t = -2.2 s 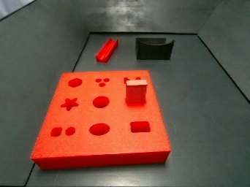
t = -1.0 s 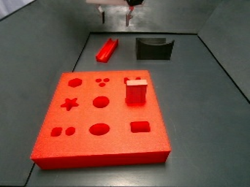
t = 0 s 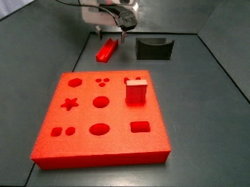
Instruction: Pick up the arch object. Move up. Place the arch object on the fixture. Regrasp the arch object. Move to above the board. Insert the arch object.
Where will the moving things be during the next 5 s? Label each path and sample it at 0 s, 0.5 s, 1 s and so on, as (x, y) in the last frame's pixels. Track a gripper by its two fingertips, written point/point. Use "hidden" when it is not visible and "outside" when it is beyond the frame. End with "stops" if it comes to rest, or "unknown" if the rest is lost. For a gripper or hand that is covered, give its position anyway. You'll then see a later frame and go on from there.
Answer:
red arch-shaped bar: (107, 50) (107, 50) (106, 51) (105, 51) (106, 50) (106, 42) (105, 29) (109, 18) (116, 7) (126, 1) (141, 0)
gripper: (123, 42)/(103, 40) (122, 47)/(103, 44) (116, 47)/(107, 46) (116, 47)/(108, 46) (117, 48)/(108, 46) (117, 38)/(108, 37) (118, 27)/(108, 26) (117, 12)/(107, 11) outside outside outside

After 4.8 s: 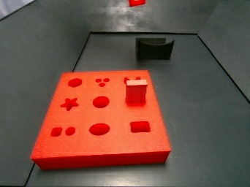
red arch-shaped bar: (136, 0) (148, 0) (153, 1) (155, 1) (156, 7) (158, 15) (156, 32) (156, 39) stops
gripper: outside outside (156, 1)/(145, 2) (161, 2)/(149, 2) (162, 6)/(150, 6) (159, 26)/(148, 26) (158, 44)/(148, 44) (163, 46)/(145, 46) (168, 34)/(145, 34) (171, 18)/(147, 18) (180, 3)/(152, 1)

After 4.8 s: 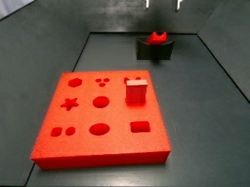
red arch-shaped bar: (156, 40) (156, 40) (156, 40) (156, 40) (156, 40) (156, 40) (156, 40) (156, 39) (156, 38) (156, 36) (158, 26)
gripper: (177, 10)/(151, 9) outside outside outside outside outside outside (177, 4)/(148, 3) (172, 26)/(146, 27) (165, 40)/(151, 41) (165, 27)/(154, 28)

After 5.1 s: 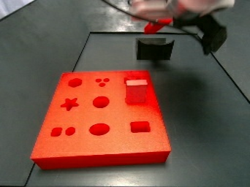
red arch-shaped bar: (159, 22) (162, 2) hidden hidden (129, 2) (126, 5) (135, 9) (135, 20) (133, 34) (133, 45) (135, 53)
gripper: (166, 23)/(154, 24) outside/(156, 1) outside outside outside outside outside outside (144, 22)/(125, 22) (144, 35)/(126, 35) (145, 38)/(127, 38)

